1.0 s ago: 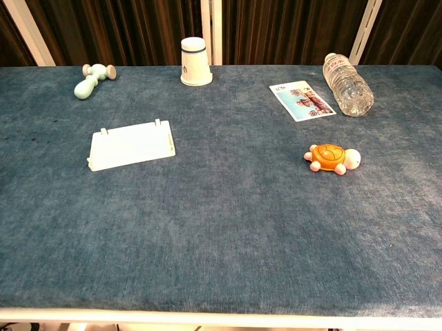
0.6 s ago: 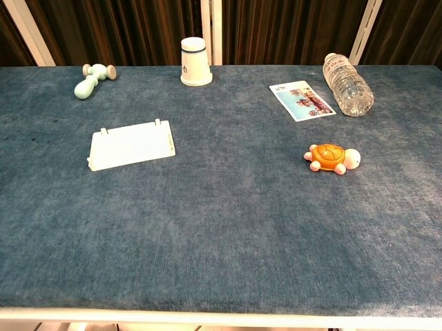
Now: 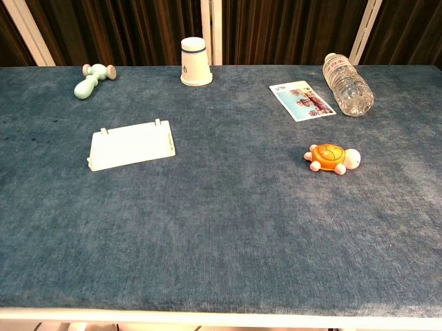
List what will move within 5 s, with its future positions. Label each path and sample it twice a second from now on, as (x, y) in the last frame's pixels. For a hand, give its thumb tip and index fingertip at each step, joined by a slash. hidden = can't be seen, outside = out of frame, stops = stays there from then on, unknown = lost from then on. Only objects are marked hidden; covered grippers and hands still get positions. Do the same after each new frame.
orange toy turtle: (331, 159) (331, 159) (331, 159) (333, 160) (336, 164) (343, 165) (349, 167) (350, 169) (349, 168) (354, 165) (354, 168)
right robot hand: outside (365, 161)/(320, 105) (343, 176)/(305, 127) (336, 176)/(310, 146) (332, 176)/(315, 156) (343, 178)/(320, 150) (344, 176)/(333, 157) (344, 179)/(335, 160) (346, 179)/(327, 152) (345, 173)/(340, 157) (376, 168)/(341, 82)

